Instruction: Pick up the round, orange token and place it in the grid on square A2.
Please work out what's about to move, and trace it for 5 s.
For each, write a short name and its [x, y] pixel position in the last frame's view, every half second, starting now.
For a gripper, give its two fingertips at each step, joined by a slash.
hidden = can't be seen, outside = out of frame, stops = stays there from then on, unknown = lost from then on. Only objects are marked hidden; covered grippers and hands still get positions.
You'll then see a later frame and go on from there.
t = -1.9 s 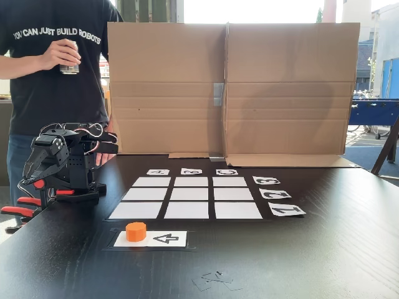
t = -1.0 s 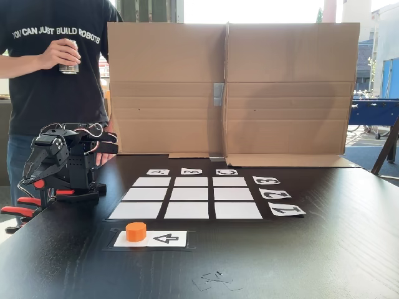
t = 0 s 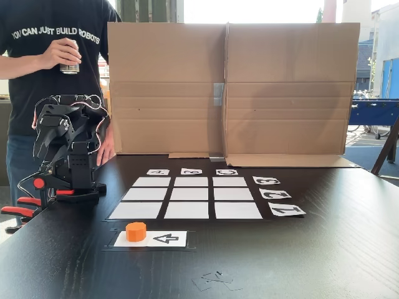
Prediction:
round orange token: [136, 232] [136, 232] [136, 232] [136, 232] [136, 232] [136, 232] [136, 232] [136, 232] [134, 232] [131, 227] [139, 200]
gripper: [40, 173]/[36, 165] [44, 163]/[34, 154] [68, 172]/[64, 166] [89, 183]/[93, 182] [114, 186]/[125, 185] [124, 201]/[136, 205] [126, 217]/[138, 224] [128, 226]/[141, 237] [129, 232]/[134, 236] [121, 234]/[125, 237] [116, 198]/[124, 197]

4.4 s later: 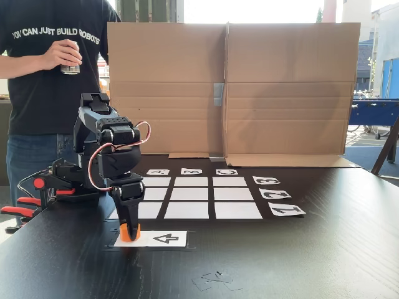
round orange token: [130, 232] [138, 205] [146, 178] [154, 151] [151, 156] [145, 171] [143, 180] [142, 186] [141, 191] stops
gripper: [125, 234]/[129, 238] [115, 207]/[122, 207] [126, 167]/[136, 164] [149, 158]/[157, 155] [147, 165]/[152, 162] [142, 176]/[147, 173] [140, 187]/[144, 185] [137, 193]/[142, 190] [136, 196]/[152, 189] [136, 194]/[158, 184] [145, 181]/[174, 168]

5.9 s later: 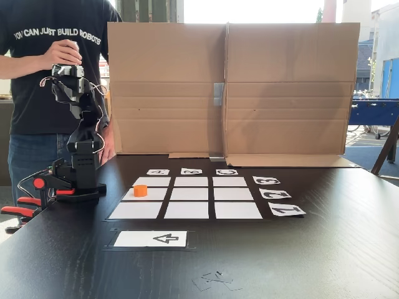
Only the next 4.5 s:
gripper: [54, 81]/[54, 80] [23, 129]/[23, 129] [22, 169]/[22, 169] [22, 182]/[21, 182] stops

